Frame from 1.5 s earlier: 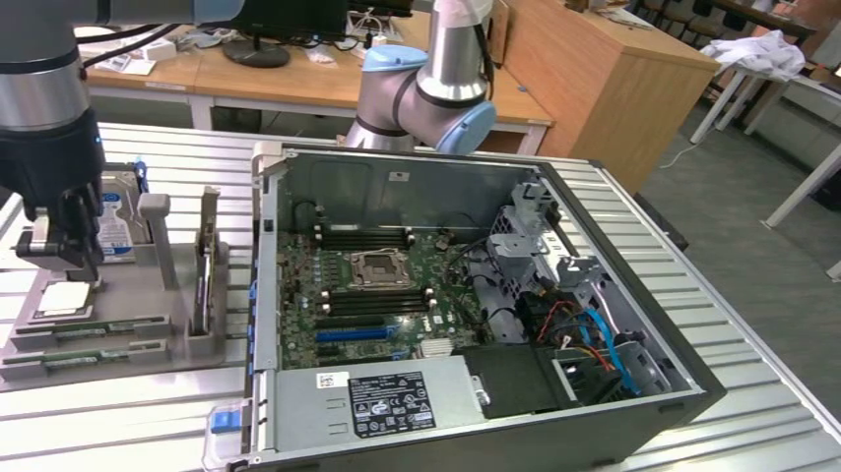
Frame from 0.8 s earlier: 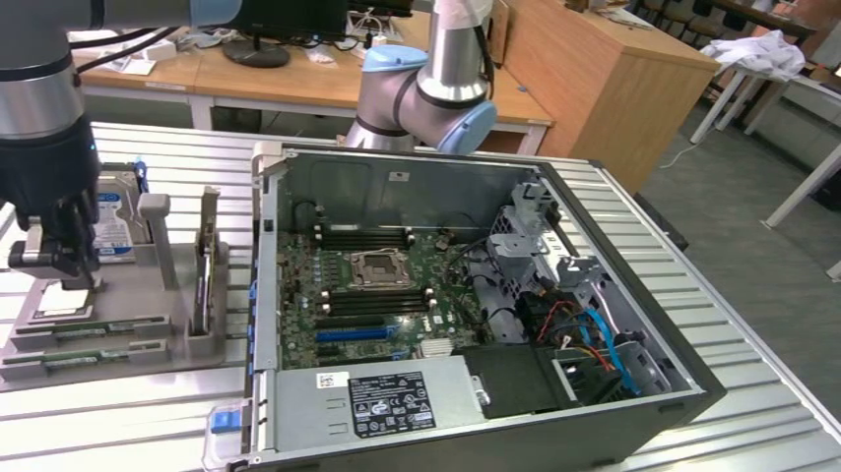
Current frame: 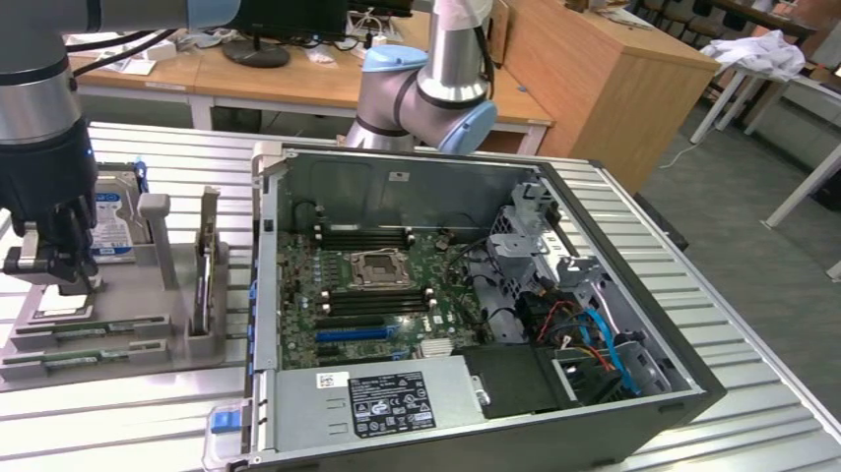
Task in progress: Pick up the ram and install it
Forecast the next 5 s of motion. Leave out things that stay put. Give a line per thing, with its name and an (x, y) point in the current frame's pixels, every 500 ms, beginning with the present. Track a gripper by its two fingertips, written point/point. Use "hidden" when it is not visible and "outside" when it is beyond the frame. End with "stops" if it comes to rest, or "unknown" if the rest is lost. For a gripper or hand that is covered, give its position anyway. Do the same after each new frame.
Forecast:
gripper: (85, 275)/(79, 291) (85, 276)/(79, 292) (86, 279)/(80, 295) (87, 283)/(82, 299) (89, 289)/(83, 304) (91, 294)/(85, 309) (91, 296)/(86, 312) (90, 299)/(85, 315) (88, 305)/(82, 321) stops

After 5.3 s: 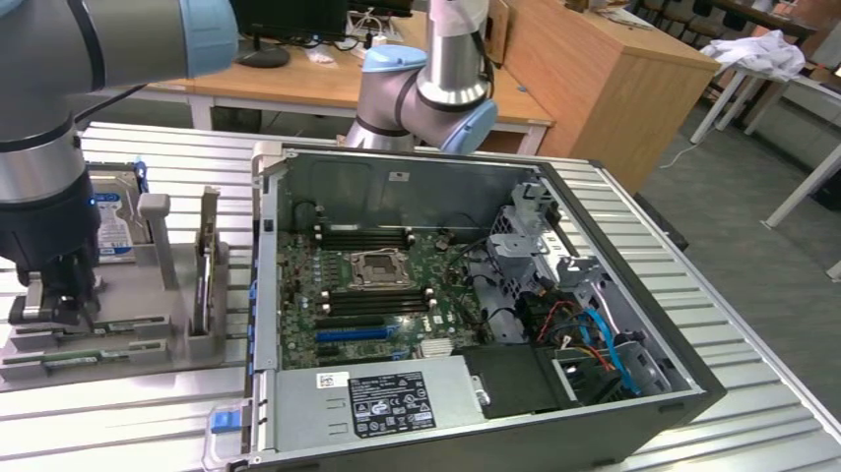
gripper: (87, 312)/(81, 329) (88, 318)/(83, 334) (89, 323)/(84, 340) (91, 329)/(85, 346) (92, 334)/(87, 351) (93, 337)/(88, 354) (94, 336)/(89, 353) (94, 335)/(89, 352) (95, 339)/(90, 355) stops

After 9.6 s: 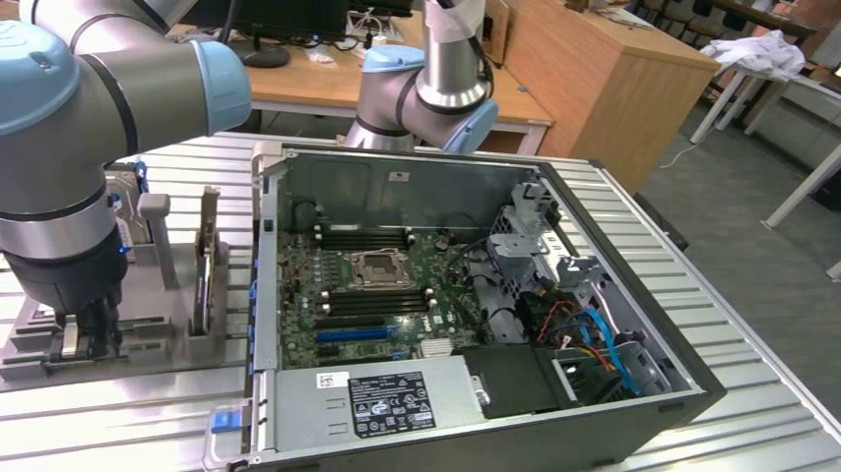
gripper: (110, 346)/(107, 356) (110, 346)/(107, 356) (110, 345)/(107, 355) (109, 345)/(107, 354) (109, 345)/(107, 354) (109, 346)/(107, 354) (108, 349)/(108, 350) (108, 349)/(108, 350) (108, 348)/(107, 349) (106, 343)/(106, 345) (103, 337)/(103, 339)

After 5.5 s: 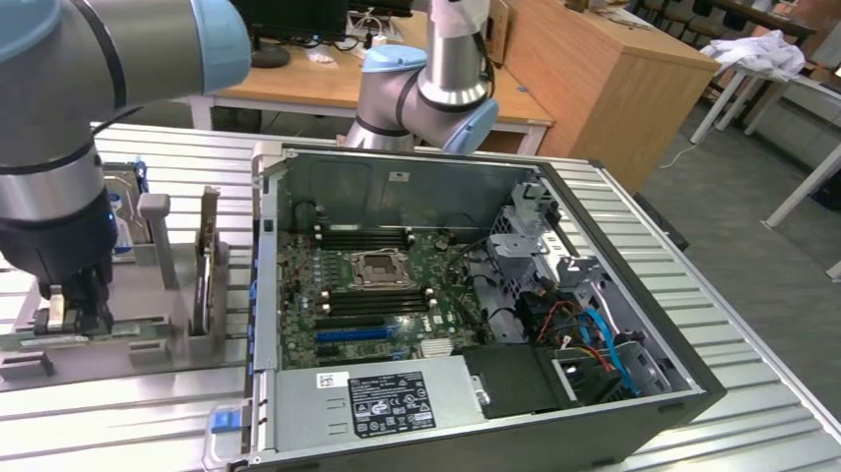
green RAM stick: (74, 337) (70, 326) (65, 314) (60, 302) (56, 289) (51, 276) (47, 263) (42, 253) (38, 243) (34, 234) (30, 224)
gripper: (100, 329)/(99, 330) (96, 319)/(96, 321) (91, 308)/(91, 309) (86, 296)/(86, 298) (80, 281)/(80, 282) (75, 268)/(74, 270) (70, 257)/(69, 258) (65, 244)/(64, 245) (60, 232)/(59, 234) (56, 222)/(55, 224) (53, 215)/(52, 216)

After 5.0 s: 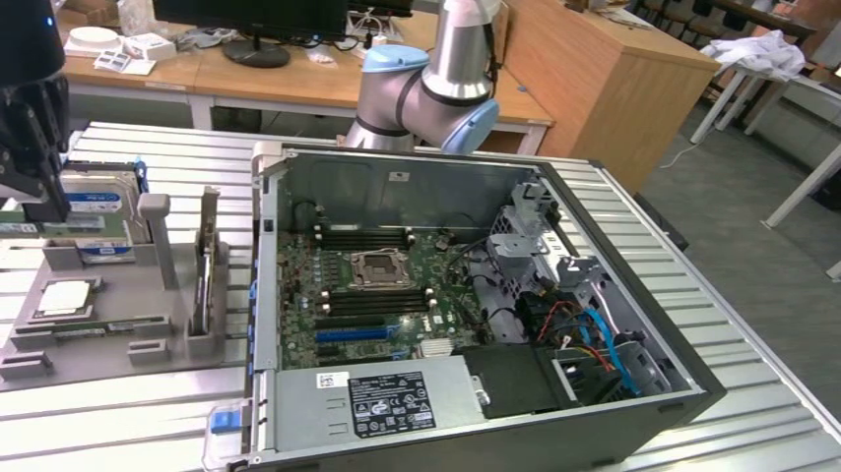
green RAM stick: (30, 224) (27, 217) (24, 210) (24, 208) (25, 208) (29, 208) (40, 209) (53, 210) (68, 210) (81, 210) (95, 210)
gripper: (53, 215)/(52, 216) (50, 208)/(49, 210) (47, 201)/(46, 203) (47, 200)/(46, 201) (46, 199)/(46, 201) (50, 200)/(49, 201) (63, 200)/(63, 201) (78, 200)/(77, 202) (93, 201)/(93, 202) (108, 201)/(108, 203) (124, 202)/(124, 203)

